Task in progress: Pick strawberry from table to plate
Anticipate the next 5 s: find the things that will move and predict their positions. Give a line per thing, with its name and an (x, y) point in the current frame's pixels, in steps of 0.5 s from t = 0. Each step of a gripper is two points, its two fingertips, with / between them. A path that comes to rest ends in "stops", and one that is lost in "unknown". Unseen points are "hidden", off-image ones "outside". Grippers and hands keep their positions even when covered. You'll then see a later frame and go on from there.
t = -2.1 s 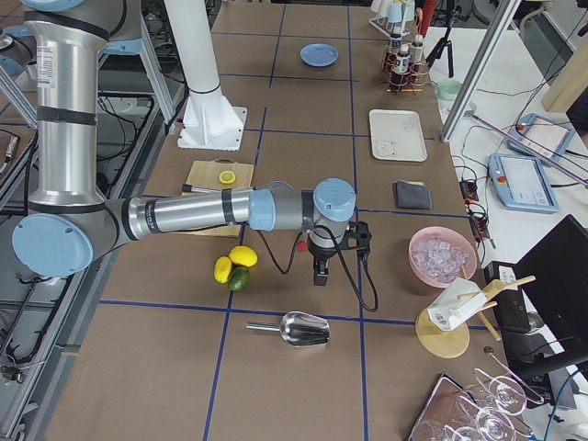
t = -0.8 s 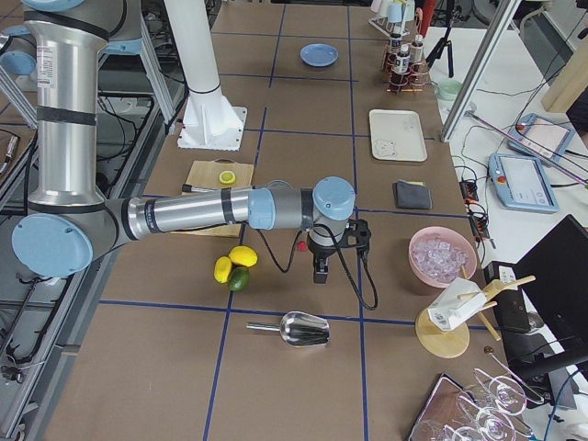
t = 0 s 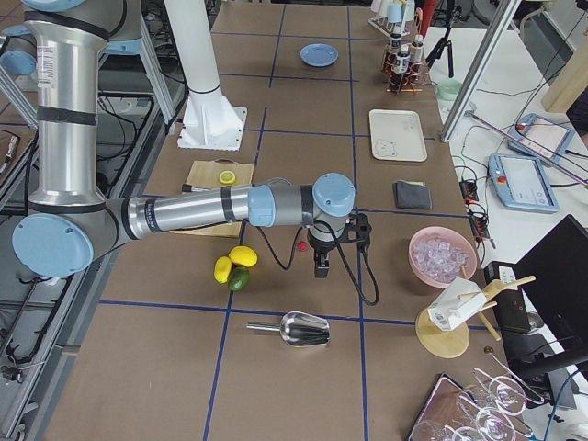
blue plate: (319, 55) (319, 55) (319, 55) (319, 55) (319, 55) (319, 55) (318, 57) (325, 62) (320, 92) (315, 113) (315, 121)
robot's left gripper: (326, 3)/(321, 7) (327, 19)/(322, 23) (323, 35)/(320, 41) (322, 42)/(319, 47) (322, 45)/(319, 50) (322, 47)/(320, 52) (321, 51)/(321, 51) (325, 52)/(325, 53) (321, 83)/(321, 83) (308, 112)/(308, 112) (312, 118)/(312, 118)

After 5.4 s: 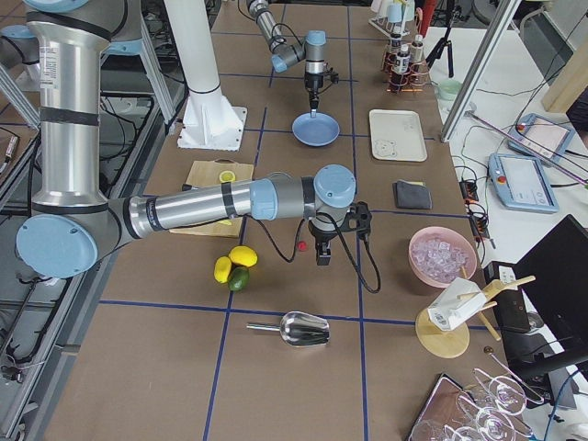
robot's left gripper: (313, 118)/(313, 118) (317, 114)/(318, 116) (322, 104)/(323, 106) (322, 103)/(324, 104) (323, 102)/(324, 104) (323, 102)/(324, 104) (322, 102)/(324, 104) (323, 102)/(324, 104) (323, 102)/(324, 103) (322, 101)/(324, 102) (324, 90)/(326, 92)
robot's right gripper: (318, 229)/(320, 259) (317, 219)/(320, 248) (316, 216)/(318, 242) (310, 217)/(309, 240) (307, 224)/(306, 246) (305, 234)/(306, 255) (304, 240)/(304, 252) (302, 240)/(303, 252) (302, 241)/(302, 251) (305, 229)/(305, 237) (317, 184)/(316, 192)

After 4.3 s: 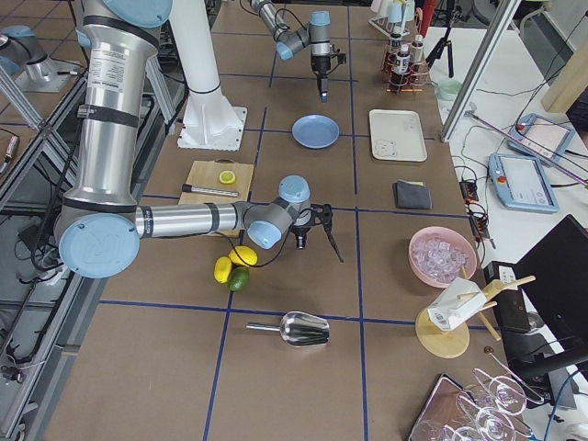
robot's left gripper: (323, 101)/(324, 103) (322, 96)/(324, 97) (330, 79)/(330, 81) (333, 52)/(332, 55) (334, 38)/(331, 42) stops
robot's right gripper: (302, 238)/(303, 247) (312, 202)/(312, 210) (321, 151)/(319, 158) (314, 124)/(311, 130) (317, 124)/(314, 130) (316, 128)/(313, 133) (316, 129)/(313, 135) (316, 131)/(314, 136) (316, 131)/(314, 136) (317, 130)/(313, 138) (323, 118)/(315, 132)

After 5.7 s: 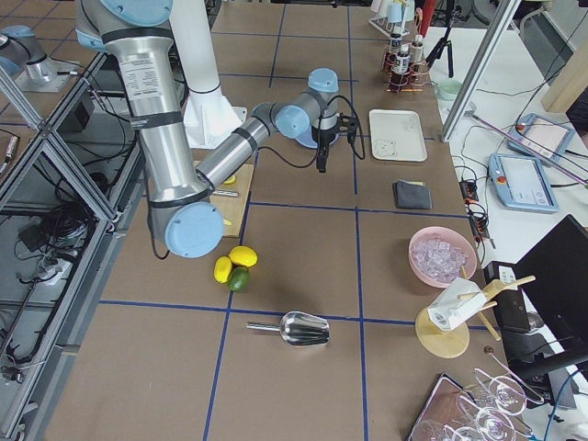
robot's left gripper: (340, 3)/(335, 9) outside outside outside outside outside outside outside outside stops
robot's right gripper: (325, 154)/(322, 173) (321, 222)/(325, 248) (309, 255)/(315, 286) (311, 251)/(314, 282) stops

